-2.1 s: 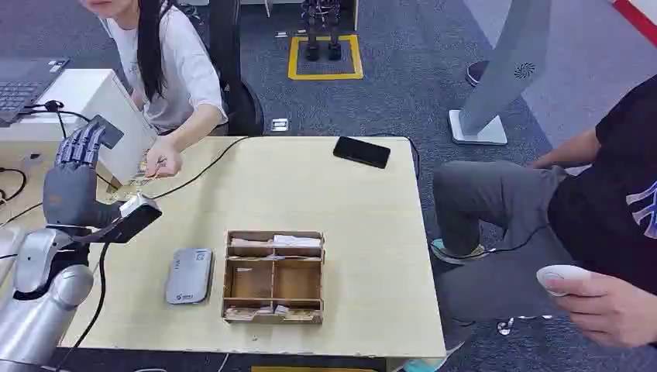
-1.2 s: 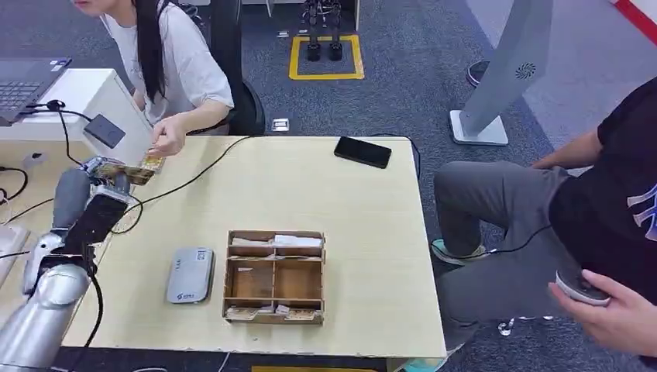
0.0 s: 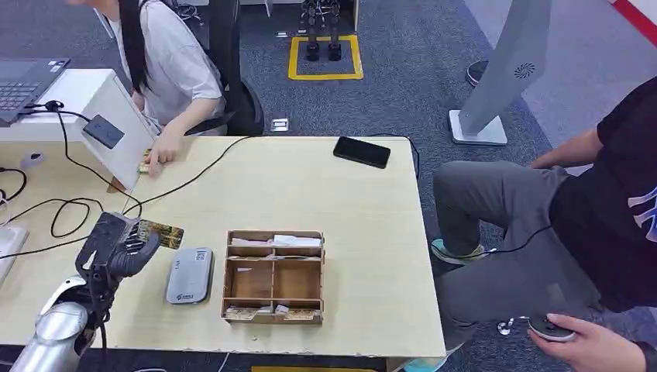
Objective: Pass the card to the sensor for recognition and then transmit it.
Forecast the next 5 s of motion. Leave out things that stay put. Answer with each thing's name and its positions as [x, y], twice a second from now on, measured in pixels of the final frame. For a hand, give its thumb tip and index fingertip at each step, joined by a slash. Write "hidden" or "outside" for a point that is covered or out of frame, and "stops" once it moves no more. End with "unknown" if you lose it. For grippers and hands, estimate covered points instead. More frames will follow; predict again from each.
dark gold card: [160, 234] [161, 240] [161, 246] [163, 254] [166, 262] [169, 271] [170, 266] [154, 230] [92, 161] [79, 125] [112, 127]
white round controller: [552, 328] [545, 326] [537, 324] [531, 326] [525, 328] [520, 330] [529, 314] [543, 281] [482, 229] [487, 223] [553, 215]
robot hand: [156, 236]/[144, 225] [157, 242]/[145, 232] [157, 249]/[146, 239] [160, 257]/[150, 245] [163, 265]/[154, 250] [167, 274]/[158, 255] [168, 268]/[158, 252] [151, 234]/[136, 228] [89, 169]/[73, 165] [76, 130]/[63, 120] [114, 136]/[101, 117]
woman's card-passing hand (right in image): [148, 157]/[153, 174] [146, 155]/[152, 172] [144, 153]/[151, 171] [146, 150]/[152, 170] [150, 148]/[153, 169] [153, 146]/[154, 169] [156, 145]/[155, 168] [158, 144]/[156, 166] [145, 141]/[148, 149] [101, 124]/[97, 114] [127, 128]/[130, 122]
man's hand with wristwatch: [549, 316]/[529, 332] [541, 315]/[523, 330] [533, 313]/[517, 328] [526, 316]/[512, 332] [519, 320]/[507, 338] [512, 324]/[502, 344] [528, 303]/[505, 317] [547, 267]/[514, 281] [493, 226]/[461, 227] [498, 221]/[465, 219] [562, 209]/[529, 208]

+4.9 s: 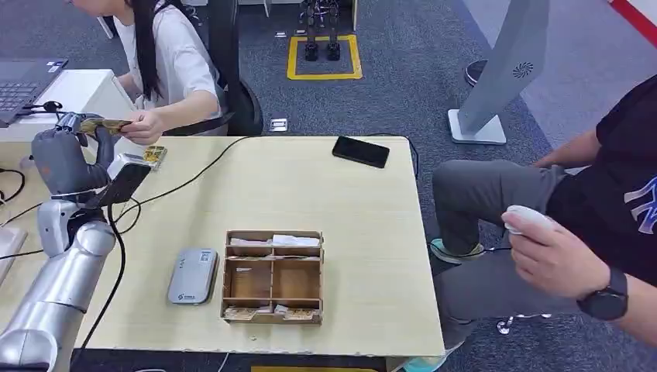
dark gold card: [106, 126] [137, 128] [146, 145] [150, 155] stops
white round controller: [530, 222] [647, 185] [634, 224] [608, 240] [589, 243] [580, 246] [582, 241] [584, 241] [582, 242] [579, 244] [577, 246]
robot hand: [103, 130]/[99, 120] [157, 158]/[109, 102] [175, 239]/[146, 177] [180, 290]/[166, 228] [197, 311]/[195, 250] [228, 326]/[237, 264] [235, 337]/[249, 271] [235, 340]/[249, 276] [236, 343]/[249, 278] [237, 344]/[250, 281] [238, 340]/[250, 285]
woman's card-passing hand (right in image): [121, 128]/[125, 119] [150, 127]/[149, 135] [143, 132]/[147, 142] [143, 140]/[149, 150] [146, 145]/[152, 157] [149, 148]/[154, 161] [150, 146]/[153, 162] stops
woman's other hand (left in image): outside [64, 51]/[67, 61] [67, 52]/[68, 61] [74, 53]/[71, 62] [78, 53]/[73, 63] [79, 53]/[75, 63] [79, 54]/[73, 64] [82, 60]/[76, 66] stops
man's hand with wristwatch: [539, 217]/[504, 216] [653, 178]/[629, 179] [641, 220]/[613, 218] [616, 237]/[587, 236] [597, 239]/[569, 239] [589, 243]/[562, 243] [591, 239]/[565, 239] [592, 239]/[566, 238] [590, 239]/[565, 239] [587, 240]/[563, 240] [587, 244]/[563, 247]

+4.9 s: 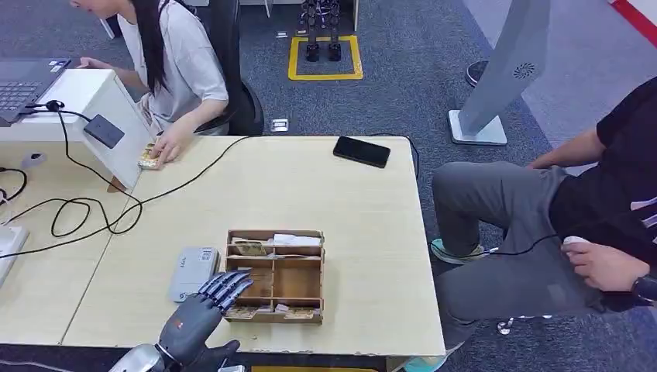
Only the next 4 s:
light gold card: [242, 311] [240, 314] [242, 316] [244, 318] [213, 233] [189, 203] [209, 159] [218, 138] [214, 140]
wooden organizer box: [274, 276] [272, 278] [271, 284] [269, 289] stops
white round controller: [577, 246] [576, 248] hidden hidden [607, 163] [546, 159] [522, 163] [509, 175] [504, 183]
robot hand: [238, 344]/[251, 282] [236, 323]/[244, 301] [239, 320]/[245, 304] [241, 318]/[245, 306] [196, 234]/[205, 226] [172, 204]/[182, 196] [200, 160]/[205, 149] [212, 139]/[215, 127] [213, 146]/[200, 114]
woman's card-passing hand (right in image): [156, 144]/[151, 157] [148, 153]/[157, 168] [147, 154]/[155, 169] [147, 155]/[153, 170] [155, 139]/[158, 156] [182, 131]/[177, 148] [198, 137]/[197, 151] [213, 141]/[211, 156] [209, 139]/[216, 151]
man's hand with wristwatch: [587, 244]/[563, 247] [586, 246]/[563, 249] outside outside [620, 156]/[591, 160] [560, 153]/[531, 158] [536, 157]/[509, 163] [524, 169]/[496, 176] [519, 178]/[491, 184]

